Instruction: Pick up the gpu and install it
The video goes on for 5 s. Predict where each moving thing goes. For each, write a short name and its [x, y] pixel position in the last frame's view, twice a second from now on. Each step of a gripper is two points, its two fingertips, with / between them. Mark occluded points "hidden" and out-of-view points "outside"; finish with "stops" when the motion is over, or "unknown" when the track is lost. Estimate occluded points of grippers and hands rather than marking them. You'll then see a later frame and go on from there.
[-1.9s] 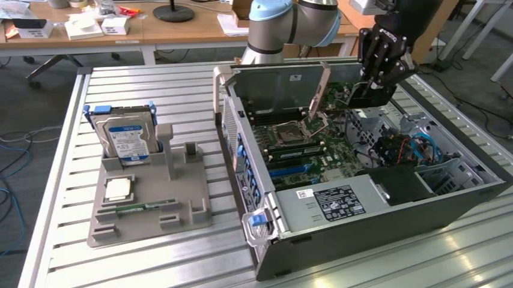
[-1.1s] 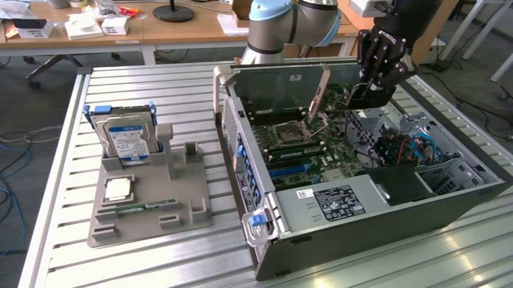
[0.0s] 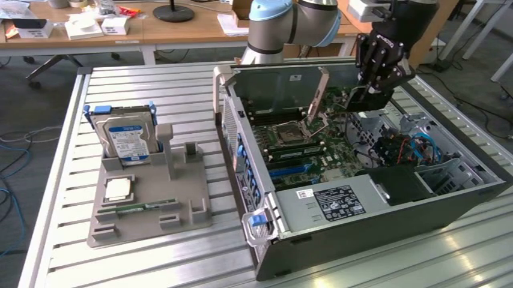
graphics card: [350, 98] [346, 99] [343, 100] [340, 100] [337, 101] [335, 102] [334, 105] [333, 107] [332, 109] [331, 111] [329, 113]
gripper: [361, 93]/[365, 98] [358, 93]/[362, 99] [353, 93]/[357, 99] [350, 94]/[354, 100] [347, 94]/[351, 100] [345, 96]/[350, 102] [344, 98]/[348, 104] [343, 100]/[347, 106] [342, 102]/[346, 108] [341, 105]/[345, 110] [341, 107]/[344, 112]

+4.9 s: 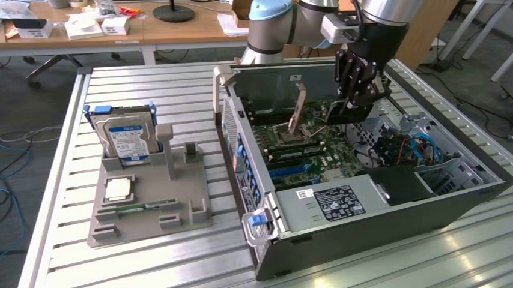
graphics card: [329, 113] [328, 115] [327, 117] [327, 119] [326, 121] [325, 123] [324, 125] [323, 126] [322, 127] [319, 128] [317, 128]
gripper: [341, 106]/[345, 112] [340, 108]/[344, 114] [339, 110]/[343, 116] [338, 113]/[342, 118] [337, 115]/[341, 121] [336, 117]/[340, 123] [335, 119]/[339, 125] [335, 121]/[338, 127] [334, 122]/[338, 127] [332, 122]/[335, 128] [329, 122]/[332, 128]

